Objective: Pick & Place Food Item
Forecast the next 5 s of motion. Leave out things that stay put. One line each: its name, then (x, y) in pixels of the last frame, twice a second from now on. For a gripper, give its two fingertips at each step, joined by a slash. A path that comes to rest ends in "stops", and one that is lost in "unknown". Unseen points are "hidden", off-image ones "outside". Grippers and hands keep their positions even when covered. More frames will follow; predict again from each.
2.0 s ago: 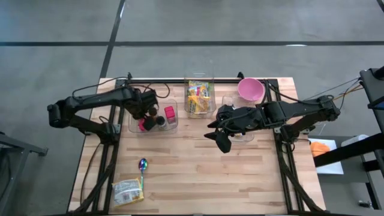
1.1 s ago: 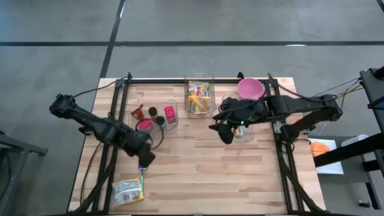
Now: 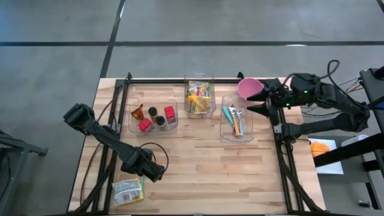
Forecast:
iridescent metal spoon: (143, 172) (143, 172) (145, 173) (147, 175) (154, 175) (177, 155) (192, 130) (200, 118) (204, 114) (205, 113) (206, 113)
robot's left gripper: (139, 172)/(152, 176) (141, 174)/(152, 176) (143, 174)/(146, 175) (146, 176)/(147, 176) (154, 173)/(154, 173) (178, 154)/(178, 154) (194, 126)/(194, 126) (202, 118)/(202, 118) (206, 109)/(207, 109) (207, 109)/(207, 109) (208, 112)/(208, 112)
robot's right gripper: (246, 109)/(246, 101) (246, 109)/(246, 101) (245, 109)/(245, 101) (244, 109)/(244, 101) (243, 110)/(243, 101) (239, 112)/(240, 104) (235, 112)/(236, 105) (227, 119)/(227, 112) (216, 122)/(217, 116) (205, 124)/(207, 118) (204, 125)/(206, 120)

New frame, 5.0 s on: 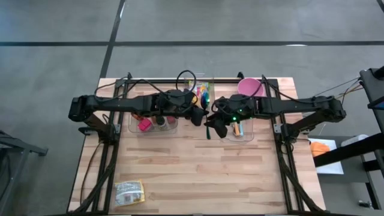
iridescent metal spoon: (206, 113) (206, 113) (208, 112) (217, 107) (234, 102) (240, 107) (245, 111) (242, 114) (237, 117) (236, 118) (234, 120)
robot's left gripper: (208, 112)/(208, 112) (208, 114)/(208, 114) (207, 114)/(210, 116) (204, 112)/(209, 115) (192, 111)/(197, 116) (190, 116)/(194, 122) (186, 121)/(190, 128) (179, 134)/(183, 143) (165, 142)/(169, 151) (159, 145)/(163, 155) (159, 145)/(163, 155)
robot's right gripper: (204, 125)/(206, 120) (205, 123)/(205, 123) (206, 123)/(206, 123) (214, 117)/(214, 117) (235, 110)/(235, 110) (245, 113)/(245, 113) (246, 121)/(246, 121) (242, 121)/(242, 121) (238, 124)/(238, 124) stops

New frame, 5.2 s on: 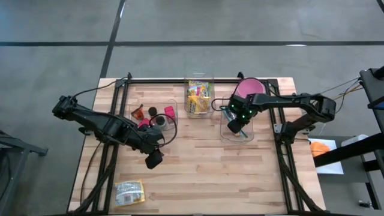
robot's left gripper: (159, 145)/(163, 155) (159, 145)/(163, 155) (159, 145)/(164, 155) (159, 145)/(164, 155) (158, 148)/(162, 158) (157, 150)/(160, 159) (145, 161)/(148, 171) (137, 165)/(139, 175) (136, 171)/(137, 181) (139, 173)/(140, 183) (137, 176)/(137, 186)
robot's right gripper: (236, 127)/(236, 127) (236, 127)/(236, 127) (237, 126)/(237, 126) (235, 127)/(238, 123) (234, 128)/(240, 122) (233, 125)/(239, 120) (238, 116)/(242, 110) (242, 119)/(247, 112) (243, 119)/(245, 111) (248, 120)/(249, 111) (248, 120)/(249, 111)

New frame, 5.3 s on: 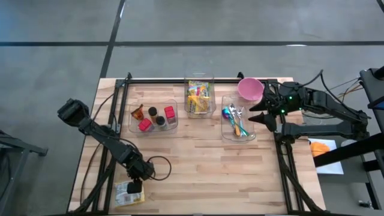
yellow and white snack packet: (129, 193) (130, 193) (132, 194) (143, 195) (162, 191) (180, 173) (195, 141) (201, 105) (200, 86) (203, 86) (204, 88)
robot's left gripper: (138, 179)/(137, 188) (137, 181)/(137, 187) (138, 185)/(138, 185) (149, 189)/(149, 189) (164, 184)/(164, 184) (178, 171)/(178, 171) (193, 139)/(193, 139) (197, 96)/(197, 96) (193, 80)/(193, 80) (201, 83)/(201, 83) (198, 87)/(198, 87)
robot's right gripper: (248, 120)/(249, 111) (248, 120)/(249, 111) (248, 120)/(249, 111) (248, 120)/(249, 111) (248, 120)/(249, 111) (248, 120)/(248, 111) (248, 120)/(248, 110) (250, 120)/(250, 110) (247, 114)/(249, 106) (243, 113)/(245, 106) (241, 114)/(244, 106)

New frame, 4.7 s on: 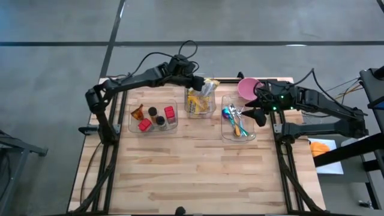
yellow and white snack packet: (206, 87) (202, 88) (200, 87) stops
robot's left gripper: (204, 84)/(204, 84) (197, 86)/(197, 87) (193, 84)/(193, 84) (192, 83)/(192, 83) (192, 84)/(192, 84) (191, 84)/(193, 84) (189, 83)/(194, 85) (187, 81)/(194, 82) (184, 76)/(190, 77) (188, 78)/(193, 80) (184, 93)/(189, 100)
robot's right gripper: (242, 113)/(245, 106) (241, 114)/(244, 106) (238, 113)/(242, 106) (236, 112)/(240, 105) (236, 112)/(240, 105) (236, 112)/(240, 105) (236, 112)/(240, 105) (236, 112)/(240, 105) (237, 112)/(240, 105) (238, 112)/(241, 105) (244, 105)/(246, 99)

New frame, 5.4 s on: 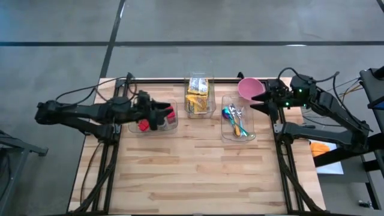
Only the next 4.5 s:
robot's left gripper: (172, 105)/(174, 111) (165, 116)/(168, 123) (161, 120)/(163, 127) (157, 121)/(158, 127) (157, 125)/(158, 131) stops
robot's right gripper: (249, 105)/(250, 99) (256, 109)/(254, 102) (245, 109)/(244, 101) (245, 113)/(244, 105) (251, 117)/(249, 109) (247, 123)/(244, 115) (244, 123)/(242, 116) stops

